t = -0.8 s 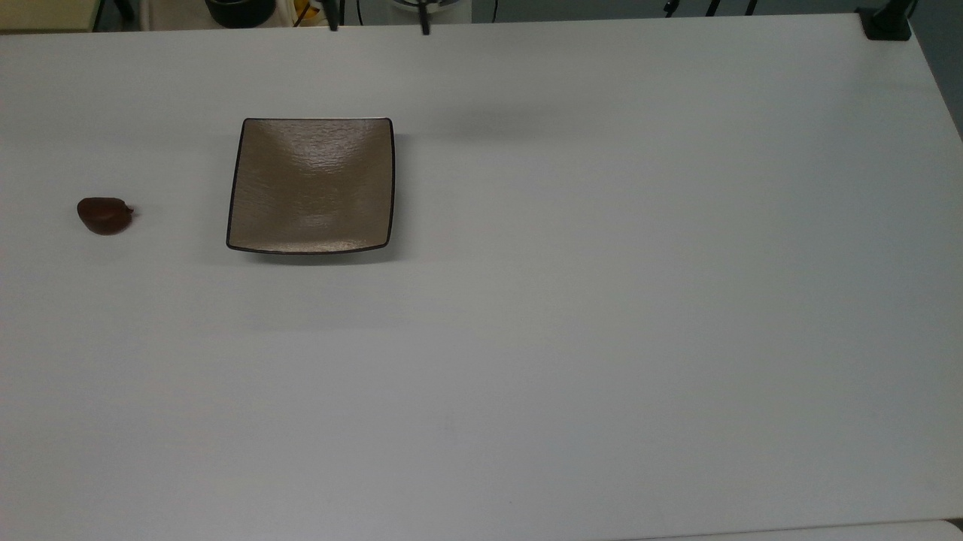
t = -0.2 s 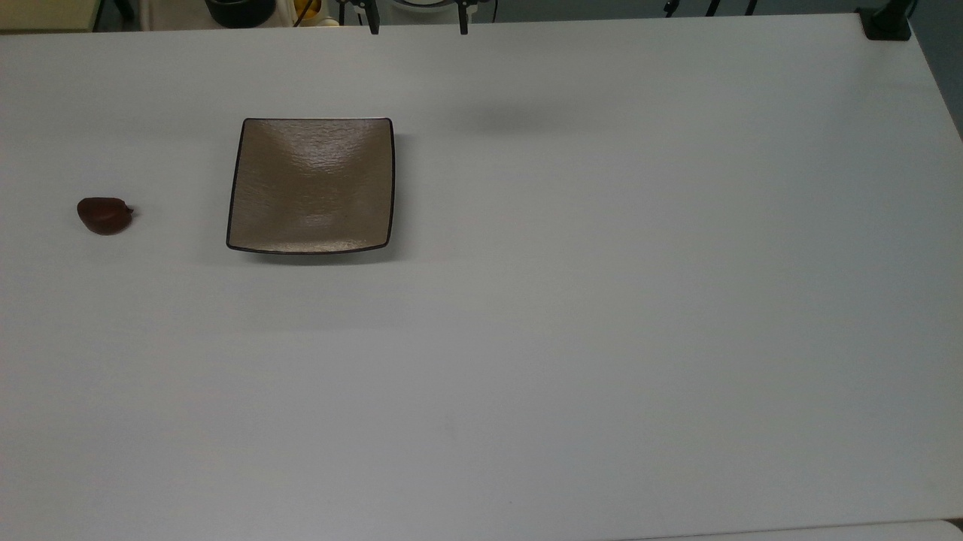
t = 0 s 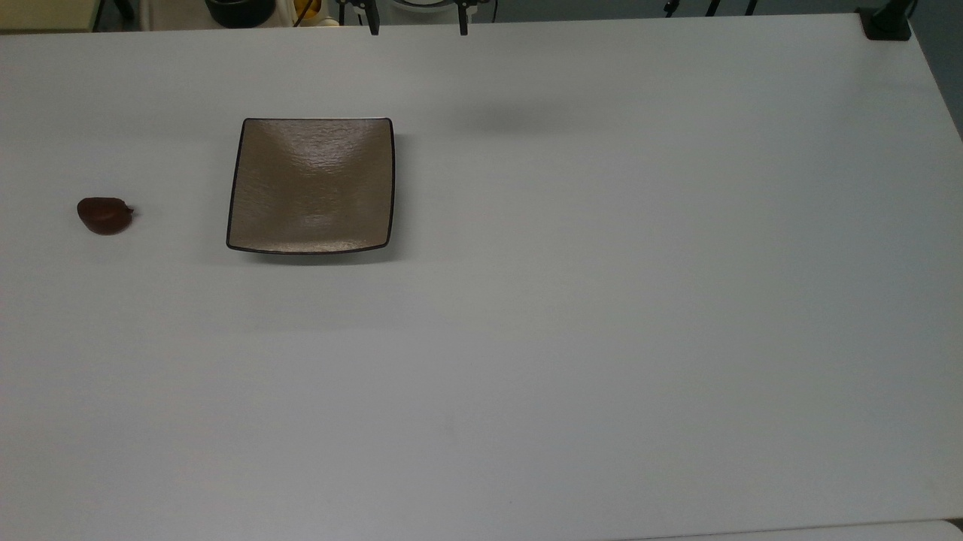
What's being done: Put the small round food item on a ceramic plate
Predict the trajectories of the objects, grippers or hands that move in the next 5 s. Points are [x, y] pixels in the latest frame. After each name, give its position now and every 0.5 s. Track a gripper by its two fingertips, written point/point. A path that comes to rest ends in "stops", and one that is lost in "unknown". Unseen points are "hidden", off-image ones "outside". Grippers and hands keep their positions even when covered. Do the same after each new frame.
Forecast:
small round reddish-brown food item: [105, 215] [105, 215] [105, 215] [105, 215] [105, 215] [105, 215] [104, 214] [98, 207] [115, 187] [197, 181] [302, 192]
gripper: [380, 28]/[461, 28] [305, 46]/[384, 56] [191, 61]/[251, 90] [106, 72]/[120, 115] [88, 116]/[89, 164] [89, 164]/[88, 212] [90, 197]/[90, 235] [80, 213]/[81, 220] [92, 191]/[94, 198] [194, 181]/[199, 187] [247, 183]/[270, 205]

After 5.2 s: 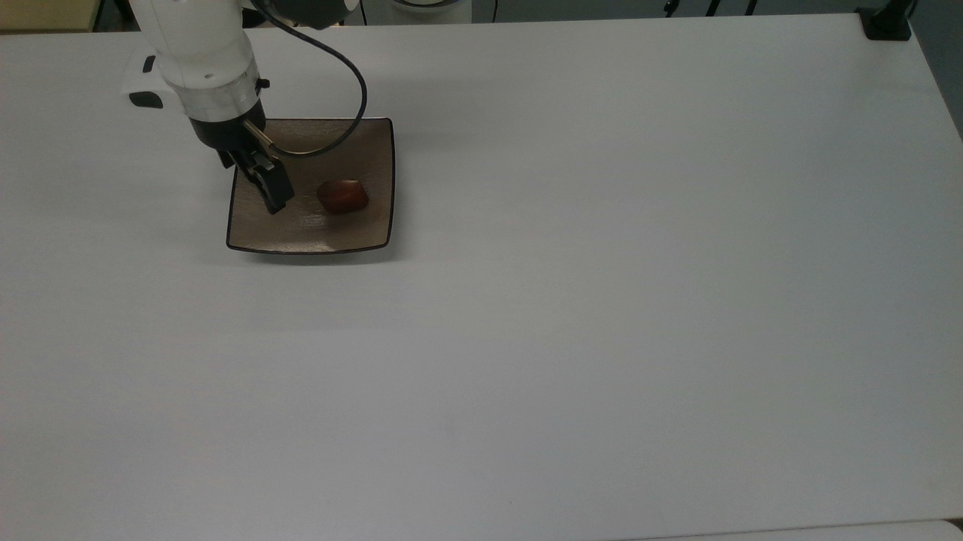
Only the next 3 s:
gripper: [234, 167]/[275, 207] [252, 115]/[318, 143] [331, 70]/[407, 69] [359, 67]/[435, 68] stops

